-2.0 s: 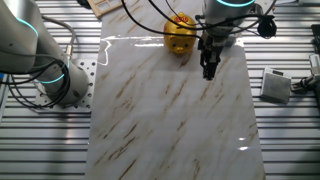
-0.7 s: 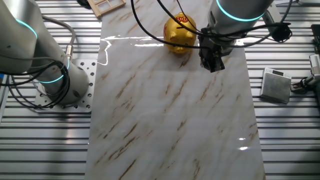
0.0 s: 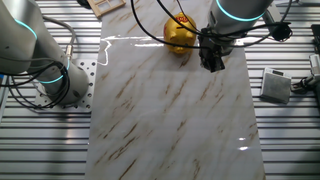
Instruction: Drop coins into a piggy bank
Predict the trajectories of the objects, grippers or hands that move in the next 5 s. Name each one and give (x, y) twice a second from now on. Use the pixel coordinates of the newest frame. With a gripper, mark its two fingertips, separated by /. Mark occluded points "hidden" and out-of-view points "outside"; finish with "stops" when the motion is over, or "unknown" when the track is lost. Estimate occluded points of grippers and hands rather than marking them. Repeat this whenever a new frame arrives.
gripper: (203, 65)/(203, 65) (203, 65)/(203, 65) (207, 63)/(207, 63) (212, 58)/(212, 58) (223, 49)/(223, 49) (228, 46)/(228, 46) (229, 43)/(229, 43) (232, 40)/(232, 40) (234, 35)/(235, 40) (237, 32)/(238, 38) (237, 32)/(238, 37)

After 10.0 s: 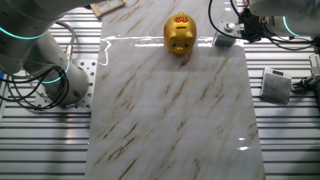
gripper: (236, 26)/(237, 31) (236, 25)/(237, 30) (236, 24)/(237, 29) (236, 23)/(237, 28) (236, 21)/(237, 31) (236, 20)/(237, 30) (236, 19)/(237, 29) (234, 22)/(235, 28) (234, 23)/(234, 28) stops

